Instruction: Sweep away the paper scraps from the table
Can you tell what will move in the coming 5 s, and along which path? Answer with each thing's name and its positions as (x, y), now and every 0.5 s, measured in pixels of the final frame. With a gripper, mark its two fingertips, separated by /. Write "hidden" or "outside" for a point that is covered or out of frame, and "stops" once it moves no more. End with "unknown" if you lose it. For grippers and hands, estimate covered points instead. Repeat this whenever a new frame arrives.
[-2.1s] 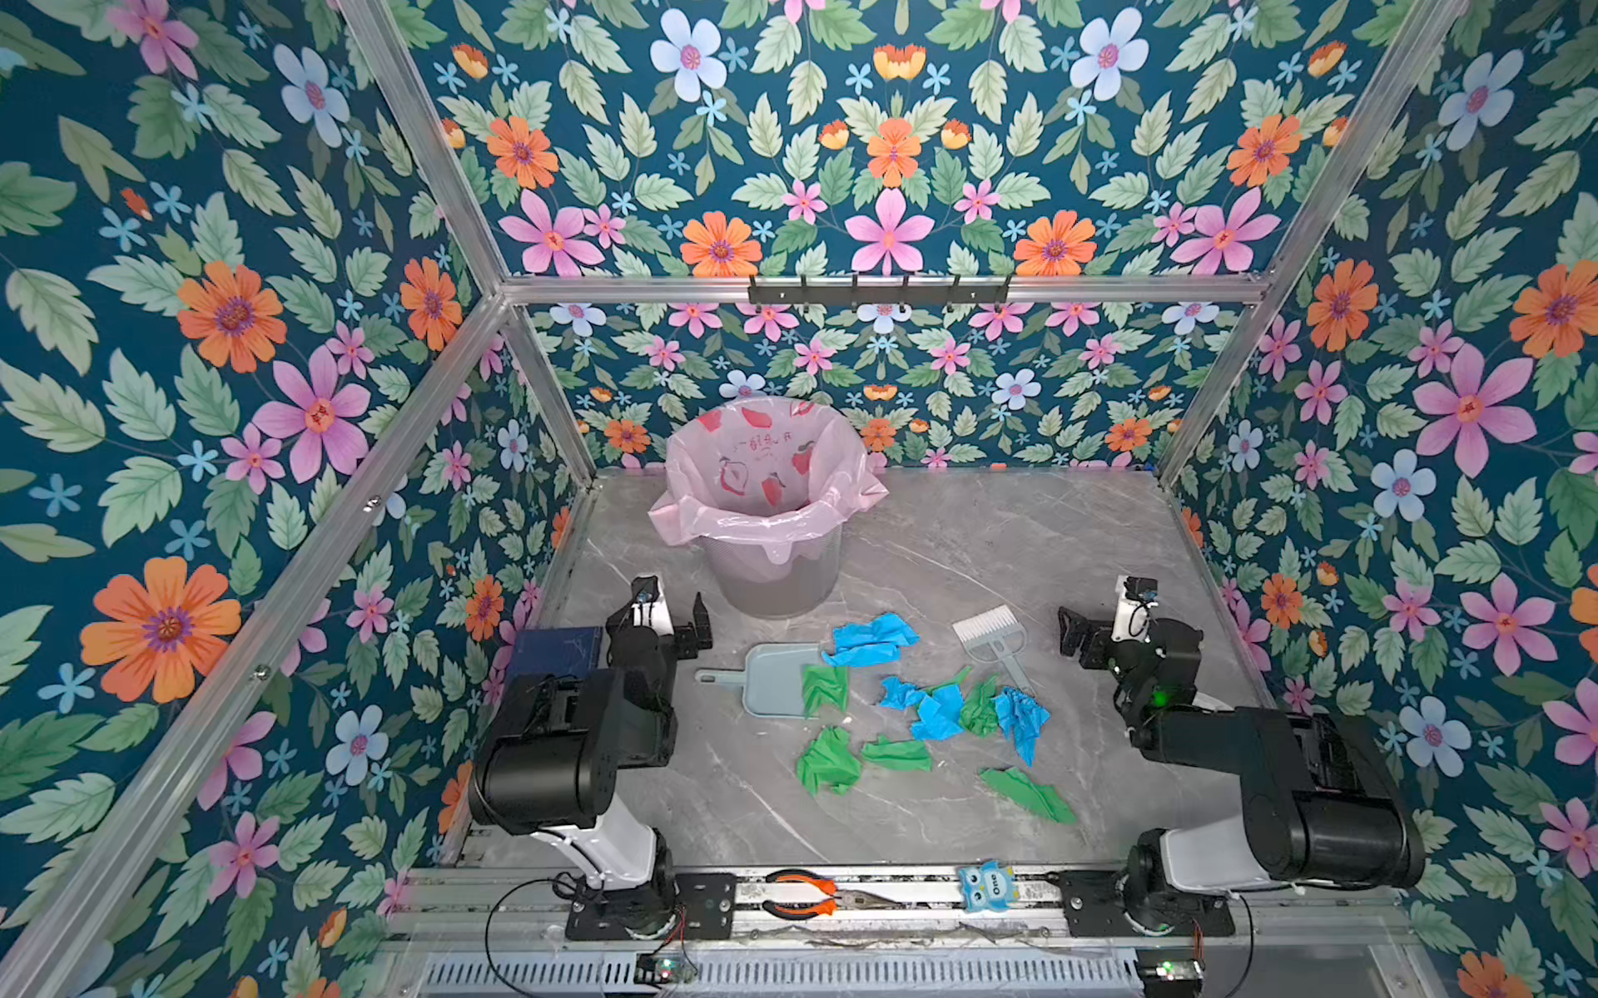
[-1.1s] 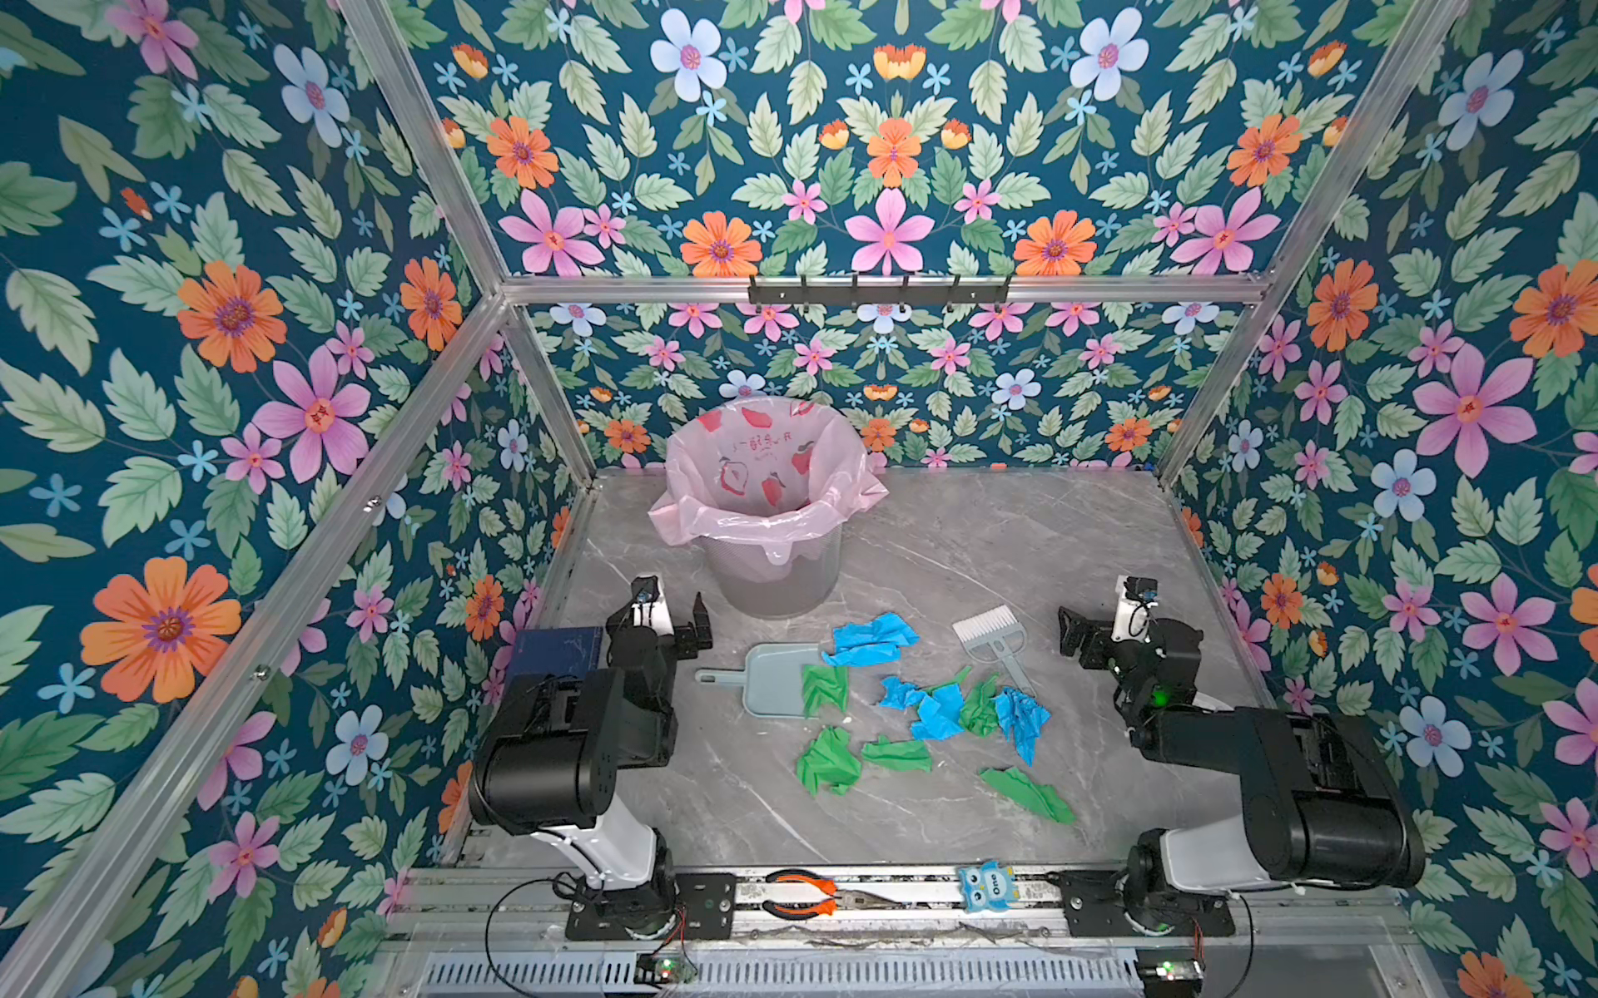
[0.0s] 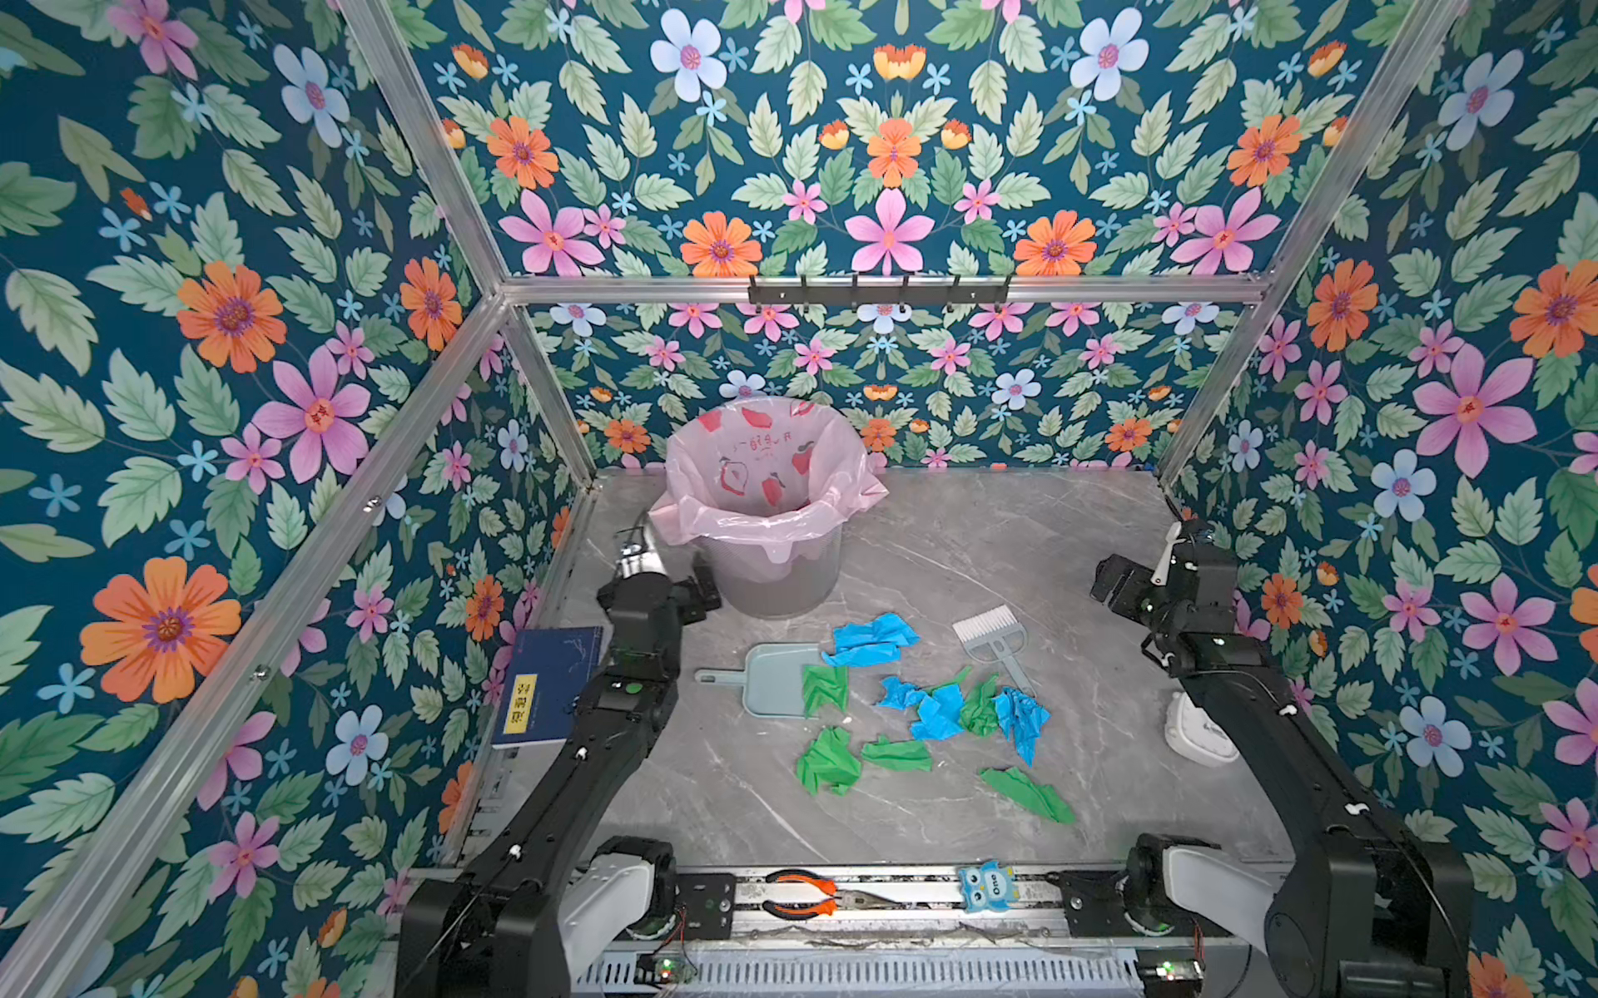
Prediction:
small brush with white bristles: (994, 641) (994, 641) (994, 641) (994, 641) (994, 641) (993, 640) (990, 633) (981, 619) (969, 611) stops
robot's left gripper: (635, 573)/(699, 557) (741, 597)/(802, 594) (841, 585)/(896, 592) (870, 589)/(921, 597) (873, 588)/(924, 596) (880, 594)/(930, 605) (881, 597)/(931, 608) (881, 601)/(931, 614) (887, 605)/(936, 621) (898, 589)/(936, 597) (918, 588)/(942, 593)
robot's right gripper: (1101, 566)/(1158, 591) (1059, 591)/(1117, 616) (1047, 616)/(1064, 624) (1029, 634)/(1038, 639) (1021, 646)/(1030, 650) (1025, 636)/(1029, 638) (1027, 628)/(1027, 628) (1011, 594)/(1011, 594) (991, 591)/(991, 591) (981, 594)/(981, 594) (975, 589)/(975, 589)

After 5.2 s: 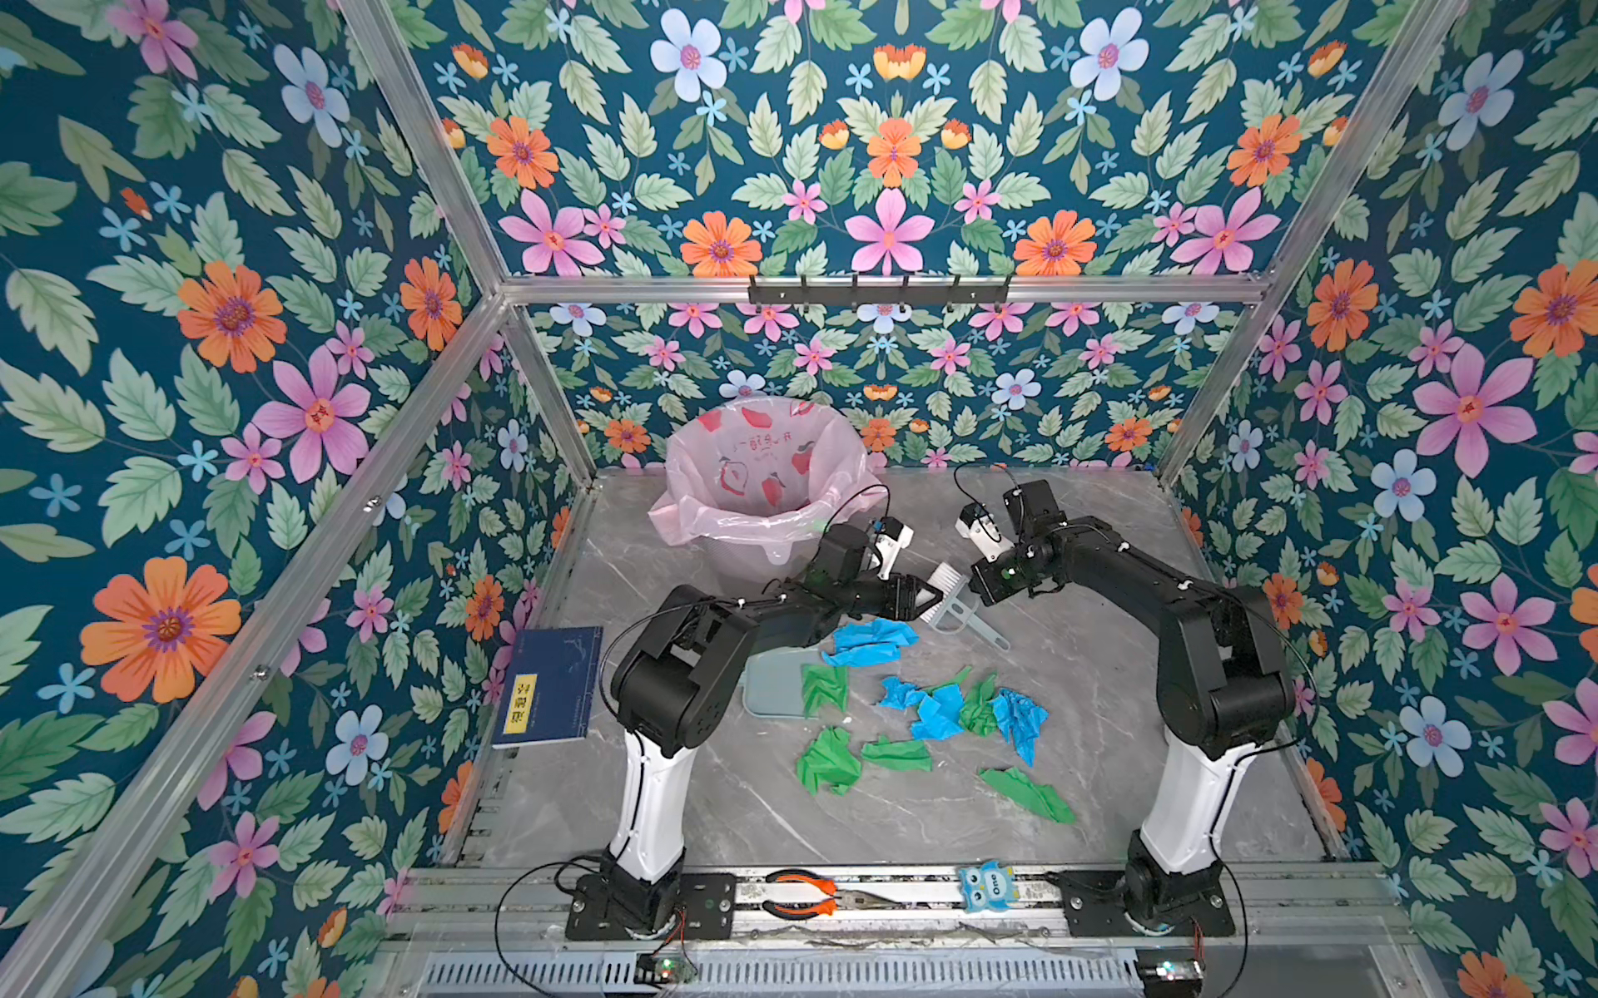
small brush with white bristles: (961, 606) (959, 604) (956, 590) (971, 550) (986, 531) (989, 531) (995, 529) (997, 530) (1000, 537) (1004, 555) (1006, 571)
robot's left gripper: (923, 592)/(943, 596) (936, 597)/(937, 597) (933, 593)/(933, 593) (948, 548)/(948, 548) (953, 535)/(953, 535) (956, 531)/(956, 531) (967, 532)/(967, 532) (968, 532)/(968, 532) (968, 535)/(968, 535) (931, 543)/(971, 536) (808, 611)/(868, 604)
robot's right gripper: (973, 587)/(973, 587) (972, 586)/(972, 586) (978, 565)/(1007, 561) (1047, 556)/(1067, 570) (1065, 541)/(1067, 555) (1065, 527)/(1065, 540) (1054, 528)/(1054, 534) (1049, 527)/(1049, 532) (1049, 527)/(1049, 528) (1056, 532)/(1056, 532) (1060, 554)/(1060, 555)

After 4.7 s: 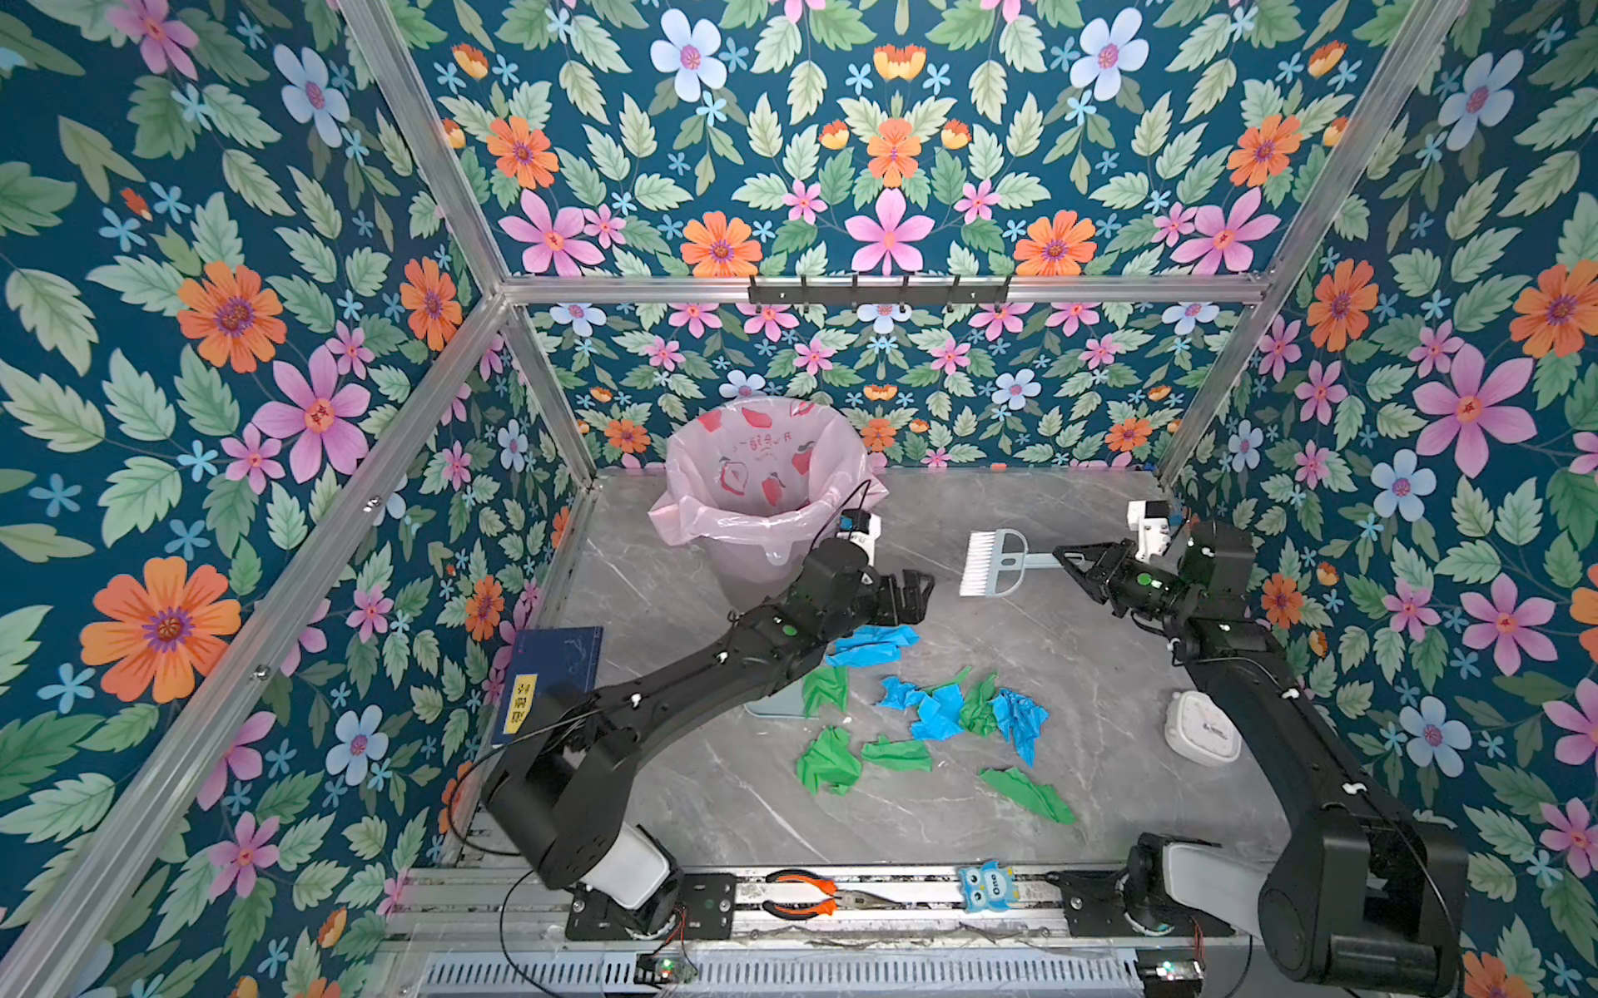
robot's left gripper: (880, 579)/(934, 580) (756, 652)/(807, 637) (729, 686)/(760, 669) (709, 704)/(732, 684) (714, 680)/(736, 657) (718, 670)/(745, 642) (692, 678)/(725, 647) (695, 675)/(725, 647) (705, 671)/(731, 642) stops

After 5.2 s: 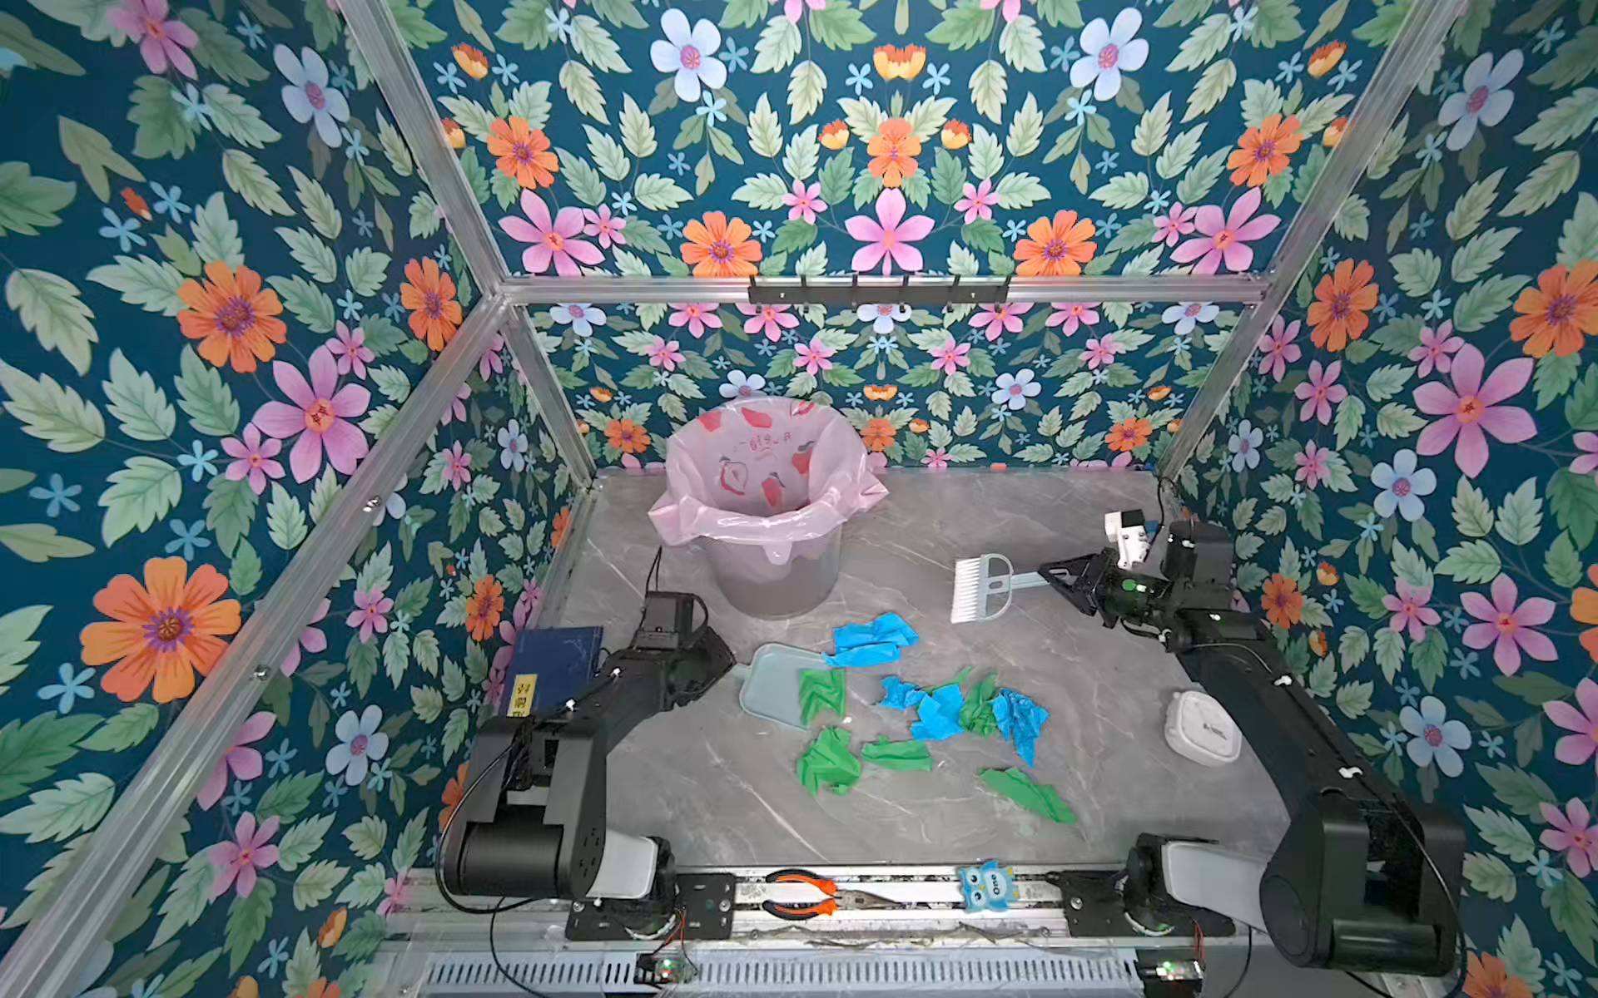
pale blue dustpan: (774, 684) (770, 687) (767, 689) (759, 724) (737, 771) (737, 771) (737, 771) (742, 767) (756, 756) (751, 737) (746, 707)
small green paper scrap: (822, 694) (818, 697) (816, 699) (826, 717) (849, 726) stops
crumpled green paper scrap: (829, 761) (829, 761) (829, 761) (828, 776) (826, 813) stops
robot's left gripper: (716, 671)/(732, 655) (718, 667)/(730, 654) (705, 670)/(716, 657) (707, 695)/(716, 684) (700, 707)/(717, 685) (688, 703)/(714, 674) (706, 711)/(744, 689) (719, 718)/(745, 705) (731, 707)/(741, 701) (717, 693)/(726, 686) (696, 690)/(702, 680)

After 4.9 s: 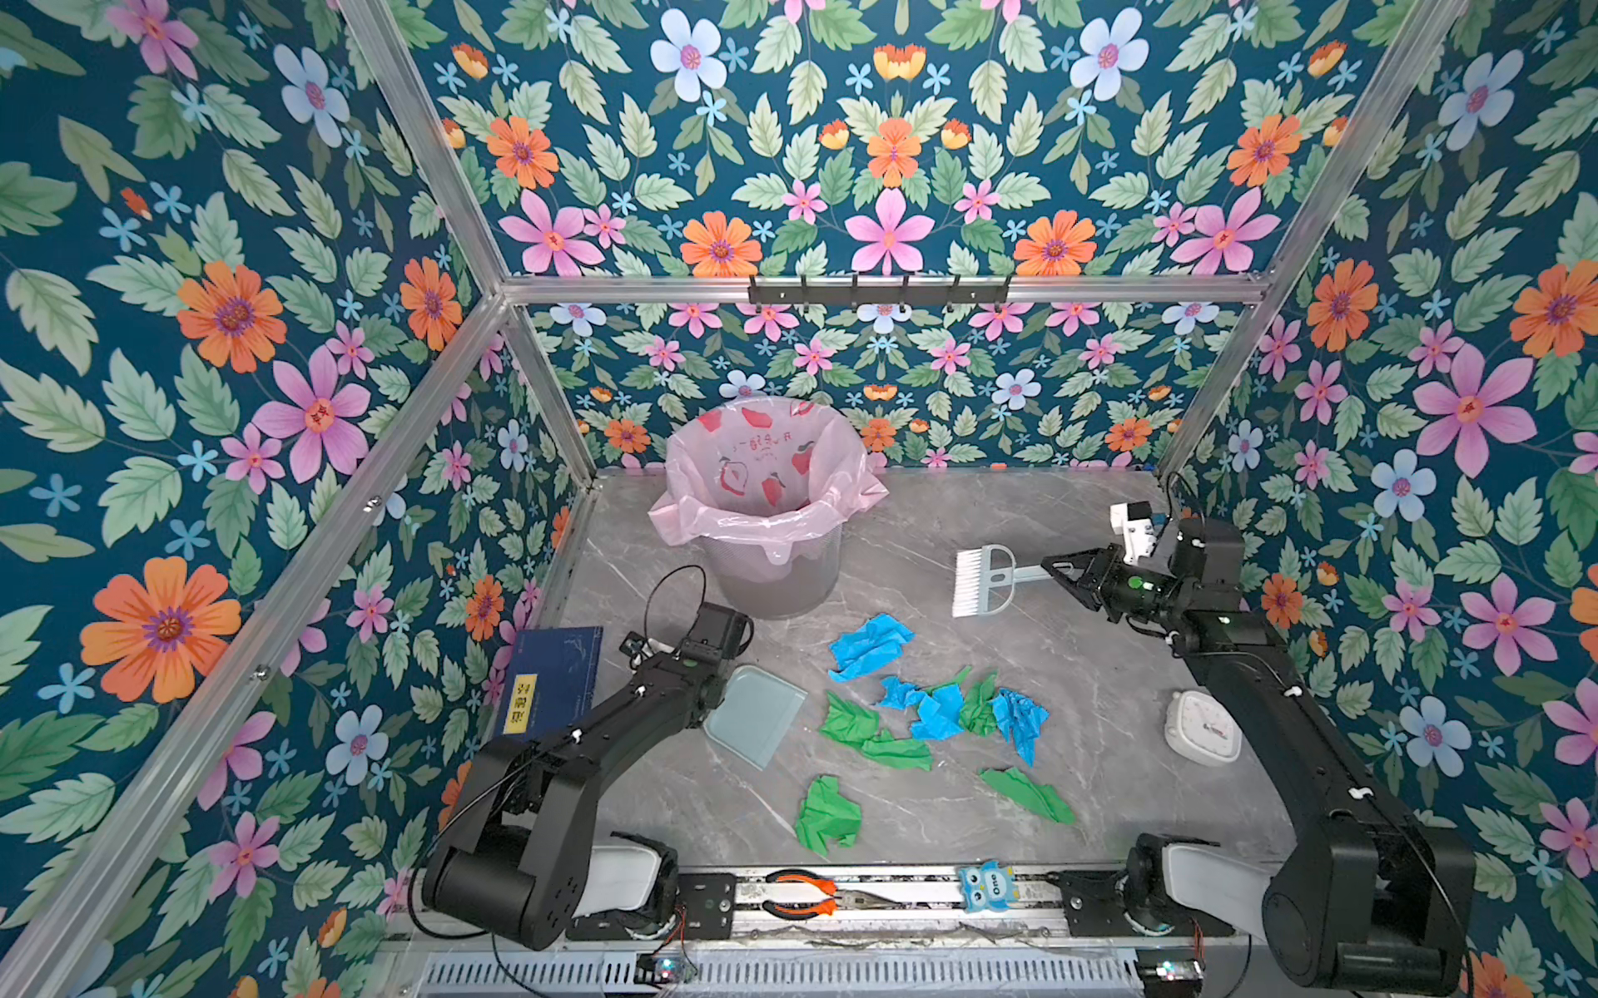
pale blue dustpan: (747, 711) (743, 691) (742, 689) (742, 689) (742, 689) (744, 687) (756, 681) stops
robot's left gripper: (697, 687)/(704, 677) (682, 681)/(689, 657) (654, 639)/(678, 595) (673, 626)/(723, 615) (682, 672)/(724, 669) (705, 709)/(728, 704) (715, 707)/(731, 701) (731, 703)/(744, 696) (703, 679)/(732, 667) (656, 670)/(691, 653) (680, 685)/(707, 663)

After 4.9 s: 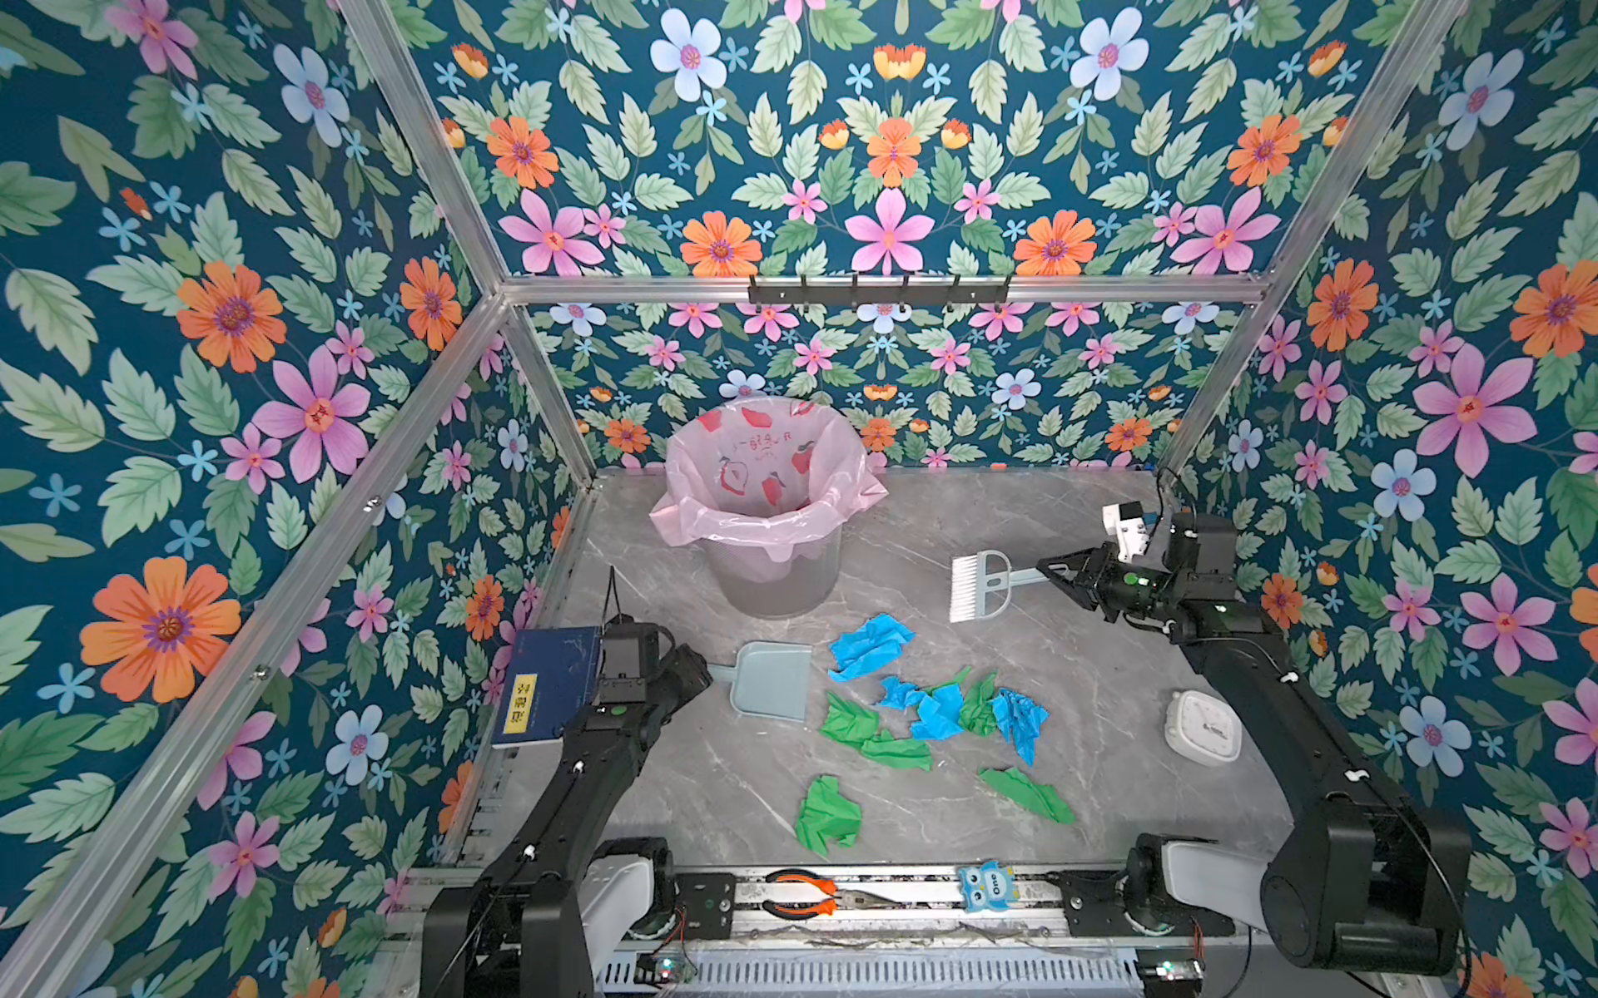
robot's left gripper: (678, 683)/(706, 661) (685, 686)/(706, 663) (692, 680)/(707, 660) (696, 678)/(707, 660) (698, 673)/(708, 658) (700, 670)/(707, 657) (703, 655)/(705, 652) (701, 635)/(703, 632) (697, 639)/(699, 637) (705, 646)/(707, 643) (719, 648)/(721, 646)
robot's right gripper: (1039, 564)/(1039, 564) (1039, 565)/(1039, 565) (1038, 565)/(1039, 566) (1038, 565)/(1039, 565) (1038, 565)/(1039, 566) (1038, 566)/(1038, 566) (1033, 568)/(1033, 568) (1034, 568)/(1034, 568) (1011, 579)/(1012, 579) stops

